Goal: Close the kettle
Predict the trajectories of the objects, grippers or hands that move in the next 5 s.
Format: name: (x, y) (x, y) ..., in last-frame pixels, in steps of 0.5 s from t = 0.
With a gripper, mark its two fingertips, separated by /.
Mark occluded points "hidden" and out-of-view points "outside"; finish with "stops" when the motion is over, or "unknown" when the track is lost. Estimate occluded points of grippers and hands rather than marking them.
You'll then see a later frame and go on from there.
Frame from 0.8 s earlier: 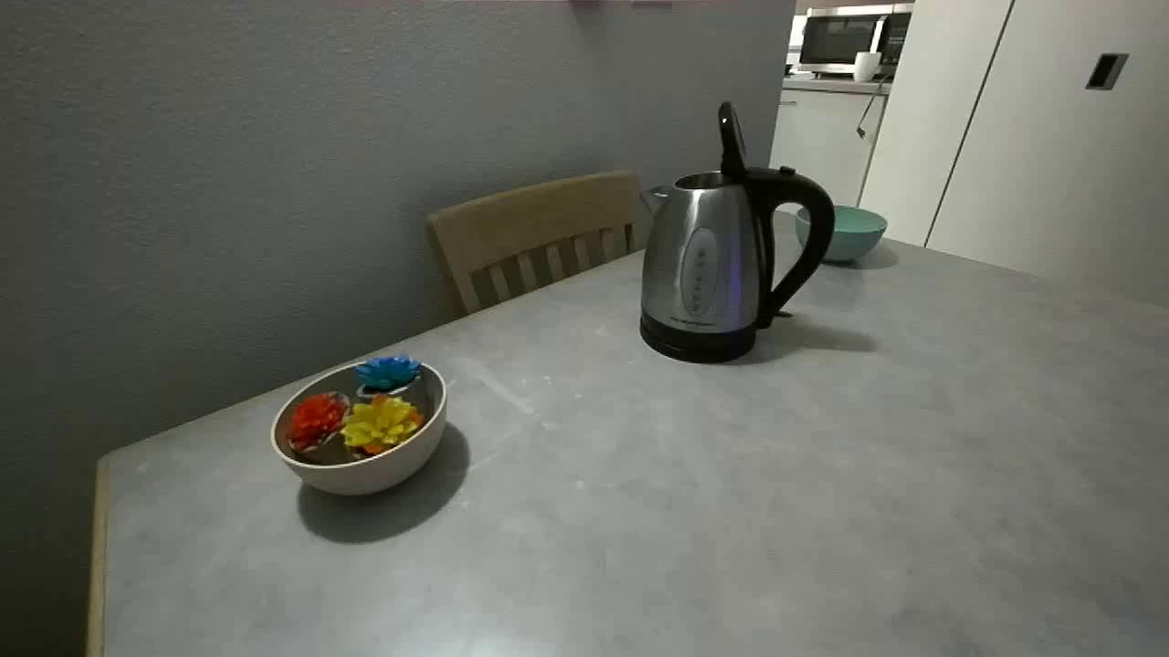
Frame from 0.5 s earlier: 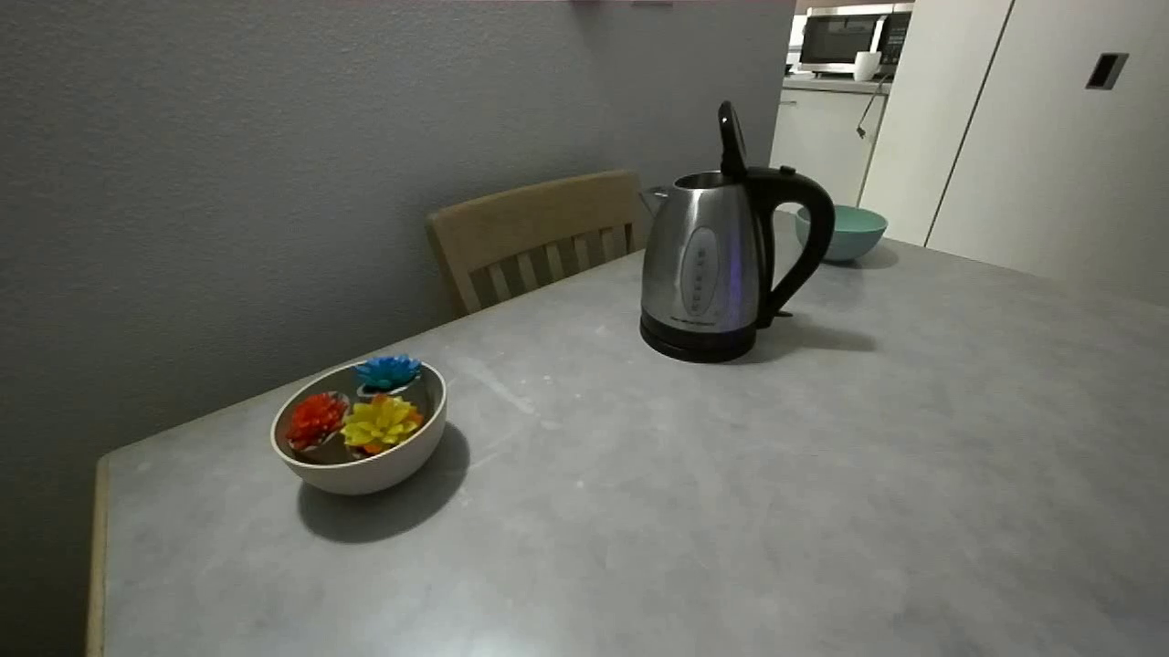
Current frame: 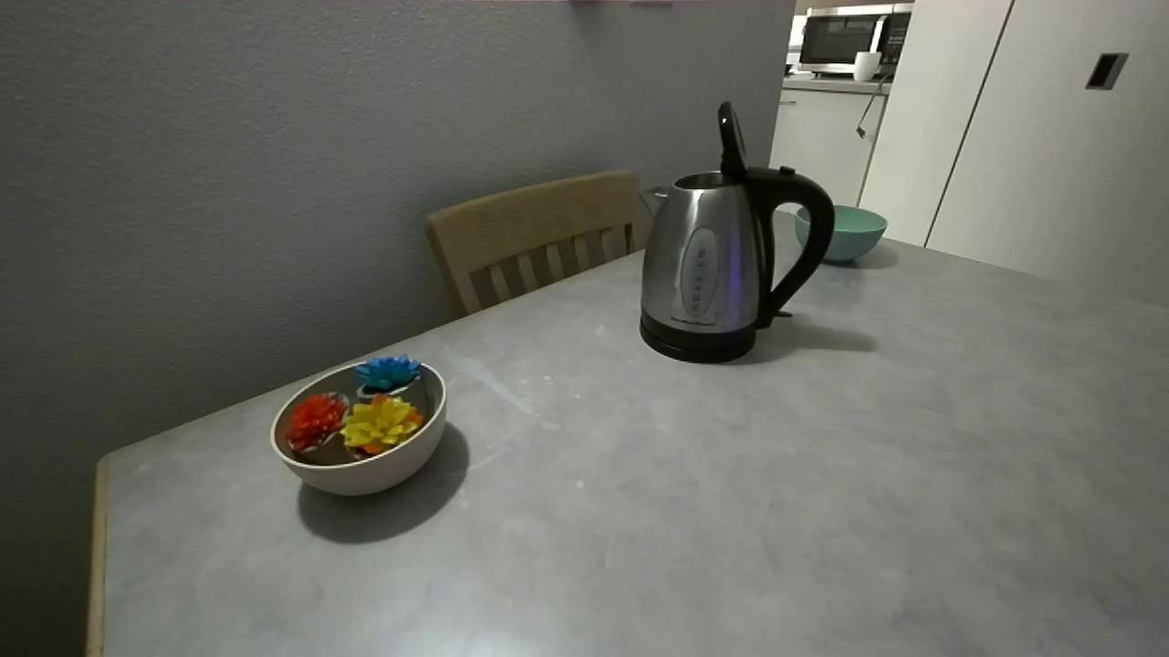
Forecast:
gripper: outside outside outside outside outside outside outside outside (800, 31)/(800, 30) (788, 65)/(788, 65) (777, 81)/(777, 81)

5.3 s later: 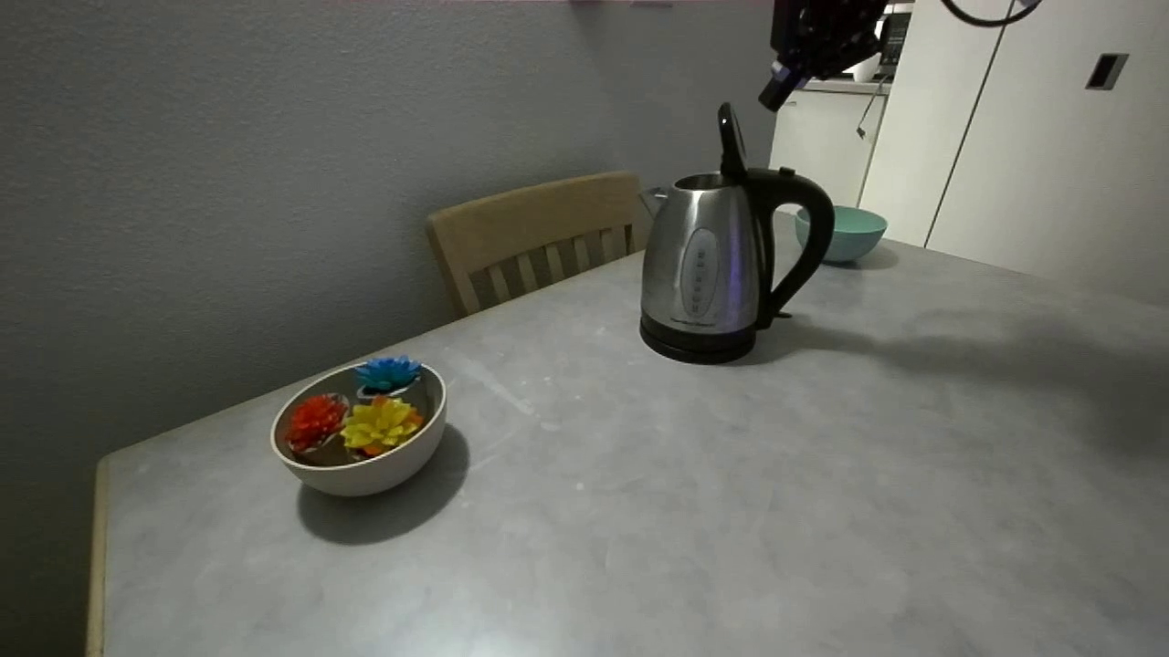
black kettle lid: (731, 141) (731, 141) (731, 141) (731, 141) (731, 141) (731, 141) (718, 160) (708, 177) stops
gripper: (768, 109)/(767, 108) (766, 119)/(765, 119) (737, 88)/(736, 87) (734, 69)/(734, 69) (755, 75)/(754, 75) (744, 95)/(743, 95) (703, 150)/(702, 149) (679, 171)/(679, 171) (675, 152)/(674, 152) (711, 109)/(710, 109) (766, 116)/(726, 116)

